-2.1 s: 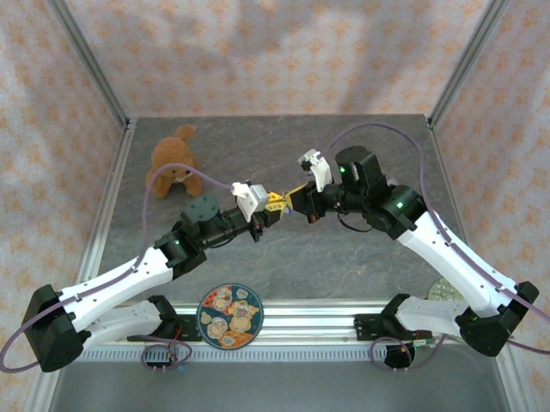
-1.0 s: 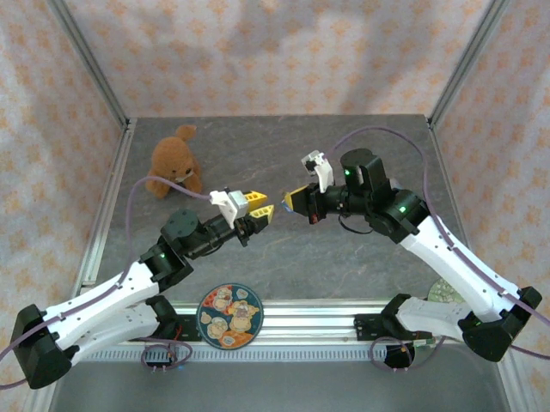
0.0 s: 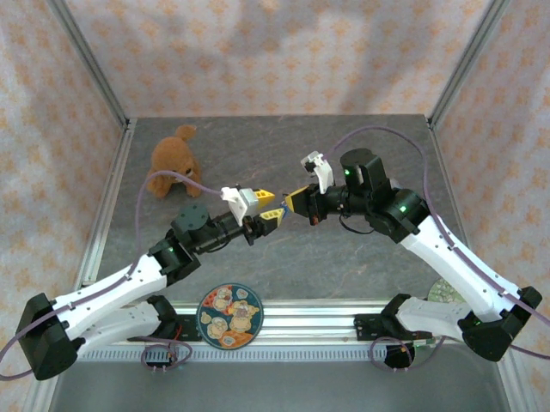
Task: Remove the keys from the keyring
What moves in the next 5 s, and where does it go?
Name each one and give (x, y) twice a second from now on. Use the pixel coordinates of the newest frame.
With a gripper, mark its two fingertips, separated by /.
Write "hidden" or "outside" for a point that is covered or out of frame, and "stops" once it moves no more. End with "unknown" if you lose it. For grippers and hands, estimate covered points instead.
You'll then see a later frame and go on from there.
robot's left gripper: (274, 196)/(283, 209) (284, 199)/(284, 199) (277, 197)/(277, 198) (268, 202)/(273, 210) (273, 199)/(282, 212) (284, 194)/(289, 201) (284, 196)/(284, 197) (275, 198)/(281, 208) (265, 200)/(274, 214) (278, 195)/(290, 213) (284, 184)/(296, 203)

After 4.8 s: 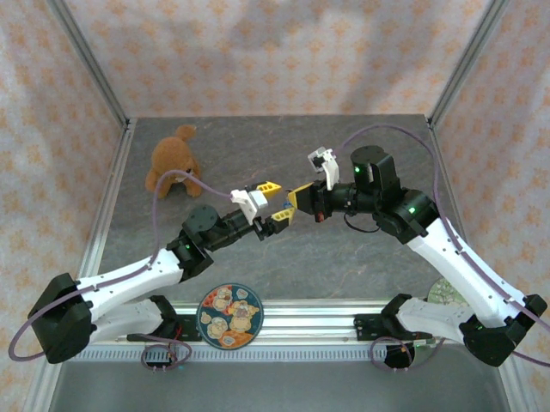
keyring with key and blue tag: (288, 203) (288, 198) (288, 195) (288, 194) (288, 192) (288, 191) (288, 191) (289, 190) (291, 192) (294, 197) (295, 202)
robot's left gripper: (282, 188)/(294, 207) (287, 186)/(296, 201) (288, 187)/(295, 197) (288, 185)/(295, 196) (288, 184)/(296, 197) (289, 187)/(294, 195) (290, 187)/(295, 196) (291, 187)/(295, 194) (290, 193)/(291, 194) (292, 198)/(292, 198) (291, 202)/(291, 202)
robot's right gripper: (291, 196)/(291, 196) (290, 196)/(290, 196) (290, 197)/(290, 196) (290, 196)/(290, 196) (291, 194)/(291, 194) (291, 194)/(291, 194) (292, 193)/(292, 193) (292, 192)/(292, 192) (295, 193)/(295, 193) (300, 199)/(300, 199) (300, 204)/(300, 204)

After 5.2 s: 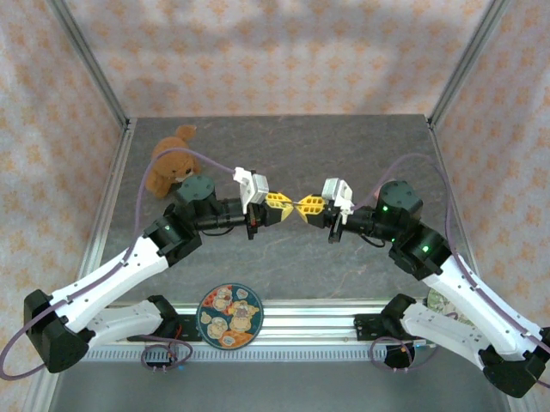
keyring with key and blue tag: (294, 203) (292, 197) (290, 194) (288, 193) (282, 191) (273, 188) (262, 184) (251, 179) (243, 176) (246, 178) (259, 176)
robot's left gripper: (290, 202)/(290, 202) (289, 195)/(289, 195) (287, 190)/(287, 190) (286, 191)/(286, 191) (280, 189)/(280, 189) (272, 189)/(272, 189) (267, 186)/(267, 186) (258, 181)/(258, 181) (247, 176)/(248, 177) (239, 172)/(250, 182) (230, 174)/(250, 197)
robot's right gripper: (299, 206)/(299, 206) (297, 201)/(297, 200) (294, 197)/(294, 197) (291, 199)/(291, 199) (283, 196)/(283, 196) (273, 195)/(273, 195) (264, 192)/(264, 192) (247, 186)/(247, 186) (241, 178)/(241, 178) (246, 181)/(246, 181) (258, 179)/(258, 179)

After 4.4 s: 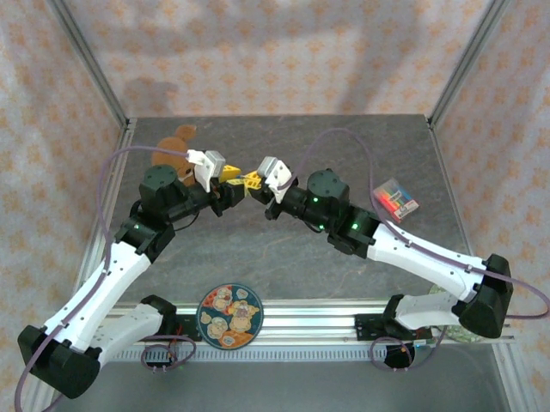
keyring with key and blue tag: (243, 179) (256, 176) (270, 174) (280, 173) (272, 171) (265, 175) (264, 171) (263, 167) stops
robot's left gripper: (241, 171)/(250, 180) (232, 174)/(251, 196) (218, 174)/(242, 191) (227, 168)/(250, 178) (246, 164)/(262, 172) (257, 163)/(268, 169) (260, 163)/(269, 169) (261, 163)/(269, 168) (261, 161)/(268, 166) (261, 164)/(268, 169) (248, 158)/(259, 165)
robot's right gripper: (245, 180)/(245, 180) (255, 180)/(255, 180) (278, 165)/(279, 165) (283, 162)/(283, 162) (275, 164)/(275, 164) (268, 162)/(268, 162) (266, 161)/(266, 161) (266, 158)/(266, 158) stops

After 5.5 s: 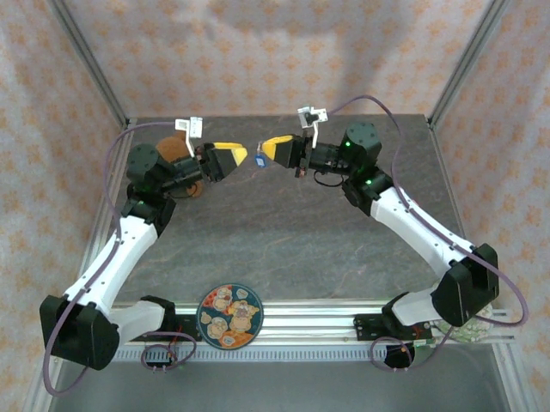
keyring with key and blue tag: (260, 157) (255, 161) (256, 161) (253, 164) (253, 164) (252, 165) (251, 165) (250, 162) (249, 161) (251, 172) (249, 179)
robot's left gripper: (242, 147)/(245, 151) (247, 148)/(247, 155) (248, 157)/(253, 166) (246, 154)/(253, 163) (246, 154)/(253, 163) (247, 155)/(253, 161) (249, 153)/(253, 159) (251, 152)/(252, 156) (251, 152)/(251, 154) (249, 154)/(249, 156) (248, 151)/(248, 151)
robot's right gripper: (264, 147)/(264, 147) (261, 149)/(261, 149) (258, 151)/(258, 151) (256, 154)/(256, 154) (254, 158)/(254, 158) (254, 158)/(254, 158) (254, 157)/(254, 157) (253, 154)/(253, 154) (253, 152)/(253, 152) (256, 157)/(256, 157) (254, 176)/(254, 176)

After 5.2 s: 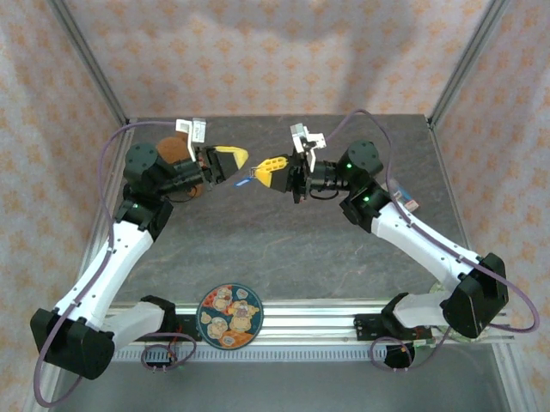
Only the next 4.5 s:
keyring with key and blue tag: (246, 179) (256, 170) (249, 165) (246, 164) (250, 163) (252, 165) (253, 167) (255, 169) (263, 174) (266, 177)
robot's left gripper: (246, 152)/(247, 153) (246, 150)/(246, 159) (256, 151)/(248, 159) (255, 155)/(249, 161) (256, 156)/(253, 158) (254, 157)/(254, 157) (254, 156)/(254, 156) (252, 154)/(250, 157) (245, 157)/(245, 163) (243, 160)/(243, 169)
robot's right gripper: (257, 173)/(257, 173) (259, 165)/(259, 165) (255, 158)/(255, 158) (253, 156)/(253, 156) (255, 153)/(255, 153) (257, 152)/(257, 152) (265, 157)/(265, 157) (265, 161)/(265, 161) (266, 166)/(266, 166) (264, 161)/(264, 161)

